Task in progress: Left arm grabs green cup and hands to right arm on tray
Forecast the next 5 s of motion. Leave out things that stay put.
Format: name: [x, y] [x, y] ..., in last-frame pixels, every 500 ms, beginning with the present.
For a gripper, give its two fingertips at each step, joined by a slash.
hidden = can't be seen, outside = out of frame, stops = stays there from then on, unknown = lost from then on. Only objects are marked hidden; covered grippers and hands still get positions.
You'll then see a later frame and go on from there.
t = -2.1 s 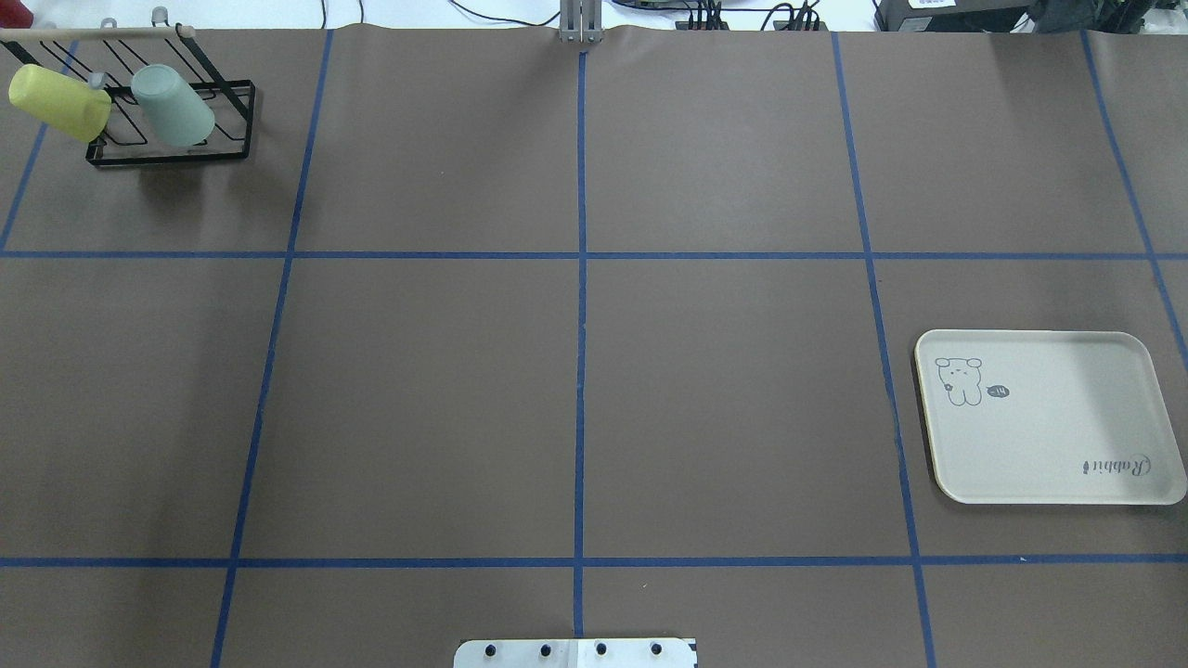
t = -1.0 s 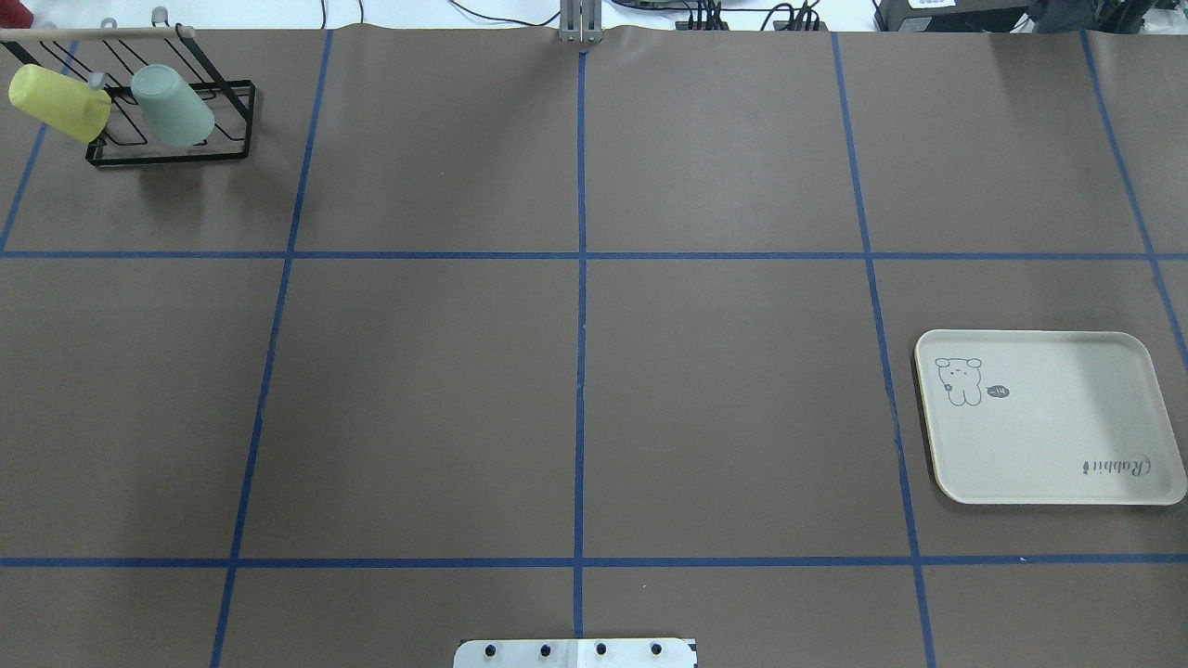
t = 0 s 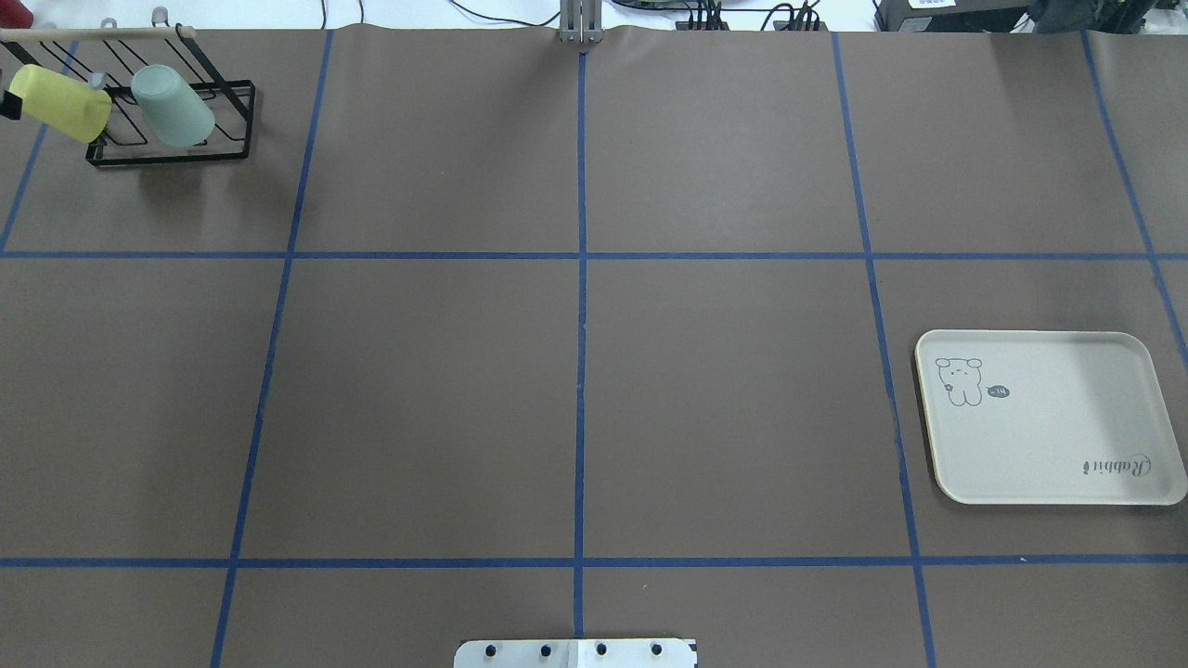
robot's left gripper: outside/[11, 112] [11, 99]/[90, 94] [87, 97]/[163, 88] [126, 112]/[197, 104] [122, 106]/[193, 99] [124, 94]/[194, 87] [122, 94]/[193, 87] [127, 91]/[194, 85] [135, 87]/[194, 82] [138, 86]/[194, 81] [133, 72]/[183, 68]

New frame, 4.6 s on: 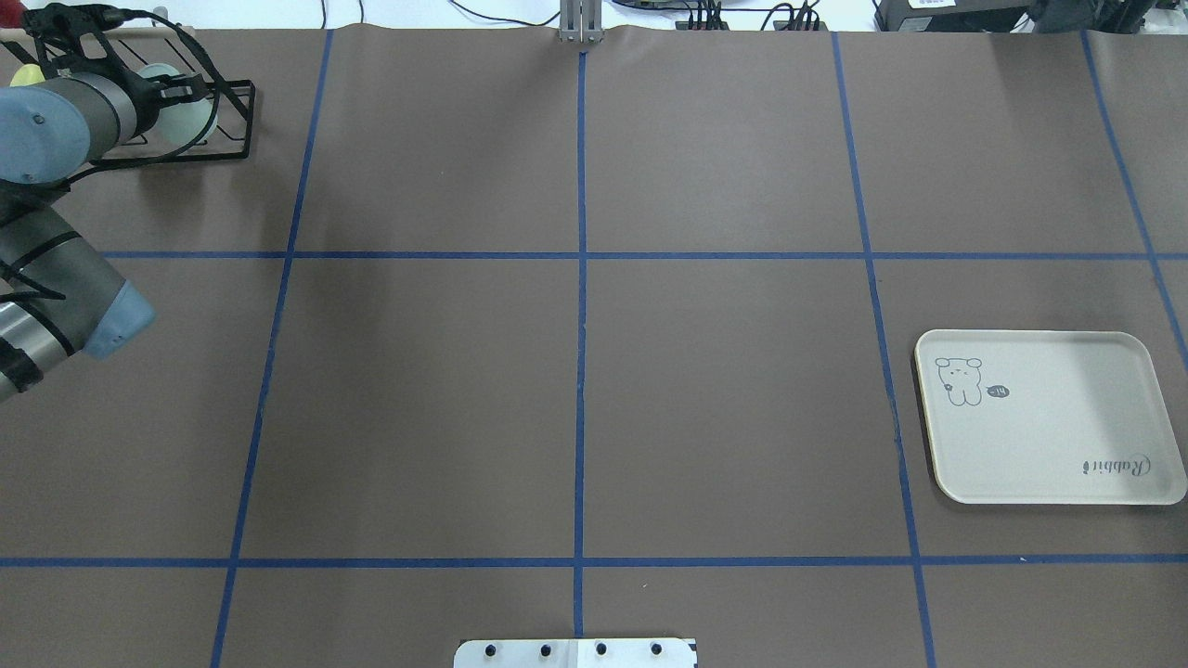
pale green cup: [176, 104] [162, 83] [147, 64] [126, 45] [110, 20] [122, 17] [191, 41] [310, 73] [424, 94] [489, 110] [511, 128]
robot's left gripper: [139, 86]/[192, 81] [130, 66]/[180, 62] [111, 43]/[162, 39] [80, 18]/[134, 12] outside outside [122, 12]/outside [269, 63]/[305, 25] [406, 102]/[432, 50] [472, 135]/[483, 68] [492, 161]/[496, 85]
robot's right gripper: outside outside outside outside outside [1109, 178]/[1177, 170] [1001, 123]/[1061, 137] [905, 109]/[952, 149] [836, 107]/[873, 161] [790, 145]/[819, 195] [736, 179]/[757, 220]

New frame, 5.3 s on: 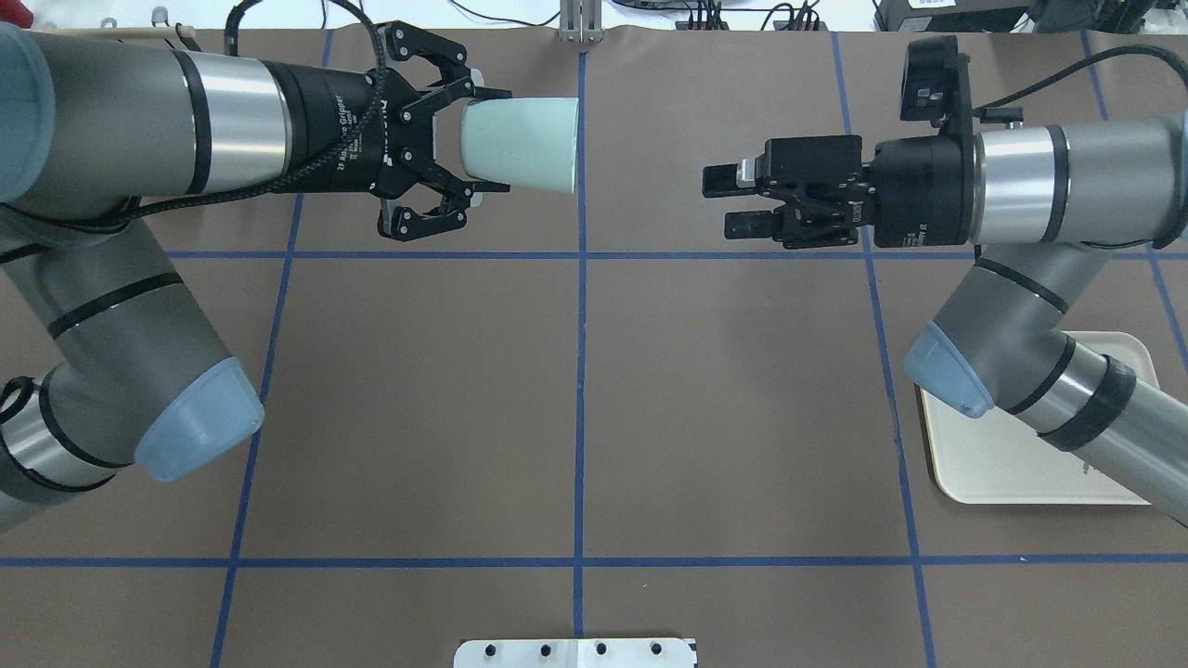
pale green cup: [520, 143] [530, 146] [542, 162] [557, 183] [572, 206] [583, 220] [594, 234] stops
robot's left gripper: [503, 180]/[505, 102] [516, 191]/[513, 112] [526, 206]/[522, 125] [548, 239]/[546, 159] [557, 253]/[555, 173] [570, 275]/[569, 197] [580, 281]/[580, 203] stops
robot's right gripper: [704, 185]/[724, 224] [672, 204]/[689, 241] [657, 196]/[674, 233] [651, 199]/[668, 236] [639, 214]/[657, 250] [635, 218]/[652, 251] [626, 227]/[642, 255] [620, 238]/[635, 263] [617, 242]/[629, 260] [617, 243]/[626, 257] [618, 244]/[623, 252]

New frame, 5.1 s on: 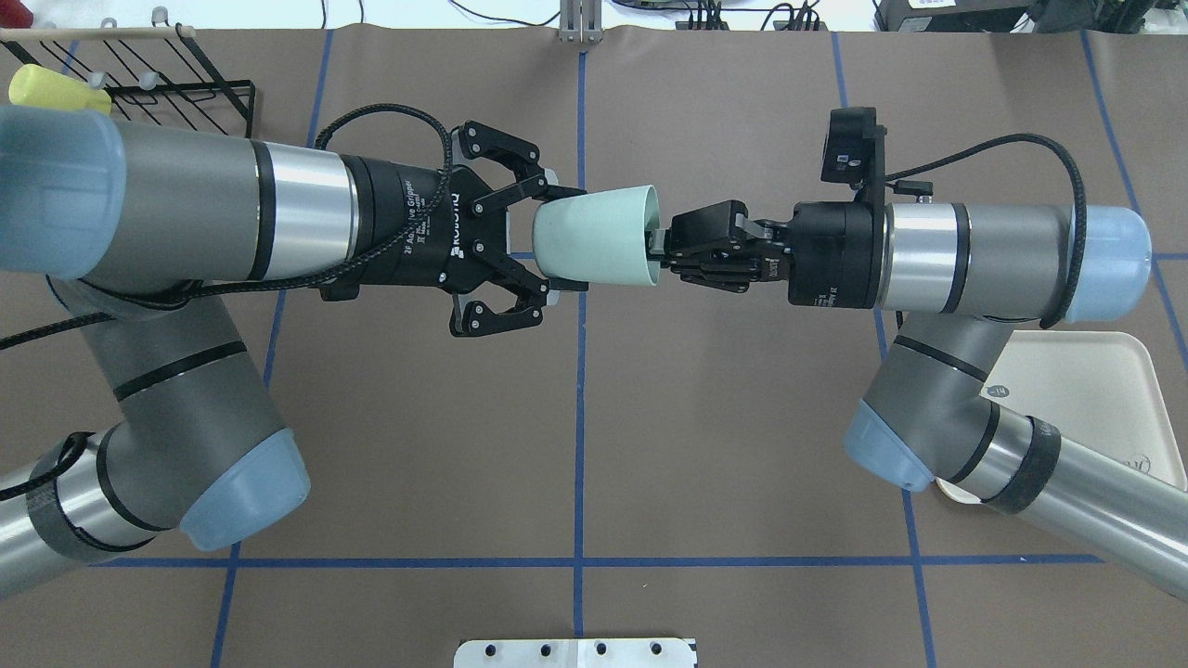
pale green cup: [596, 236] [597, 233] [600, 230] [637, 183] [706, 136] [819, 147] [965, 199] [1042, 298] [1062, 353] [1071, 394] [1072, 398]
robot's left gripper: [581, 281]/[580, 203] [571, 296]/[571, 189] [568, 297]/[568, 187] [565, 294]/[566, 184] [553, 278]/[557, 168] [493, 223]/[517, 121] [405, 155]/[451, 77] [355, 122]/[408, 55] [330, 109]/[385, 46] stops
robot's right gripper: [618, 243]/[623, 250] [621, 245]/[622, 247] [624, 243]/[624, 244] [658, 189]/[659, 190] [727, 145]/[728, 146] [840, 144]/[842, 144] [980, 190]/[983, 190] [1065, 290]/[1068, 290] [1078, 363]/[1081, 362] [1085, 383]/[1088, 382] [1085, 386]/[1091, 383]

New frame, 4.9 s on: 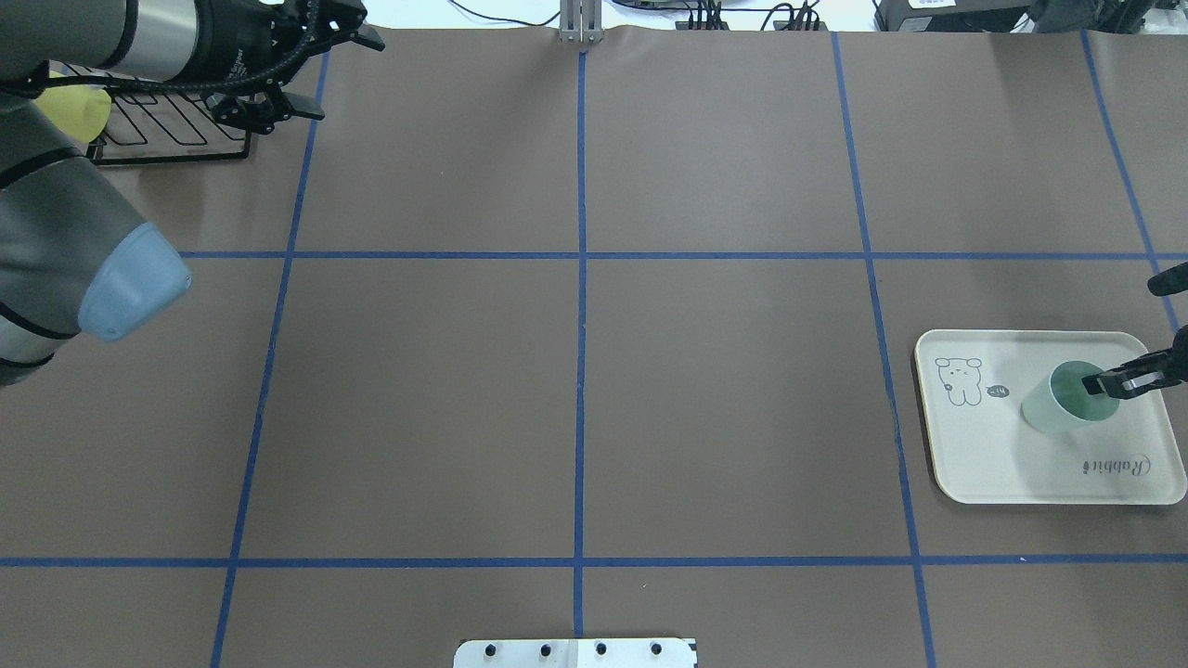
robot's left gripper: [322, 108]/[377, 46] [304, 94]/[359, 30] [205, 49]/[270, 1] [72, 54]/[150, 40] outside/[12, 111] outside outside outside outside outside outside
robot's right gripper: [1086, 385]/[1089, 384] [1084, 387]/[1113, 374] [1108, 373]/[1168, 350] outside outside outside outside outside outside stops

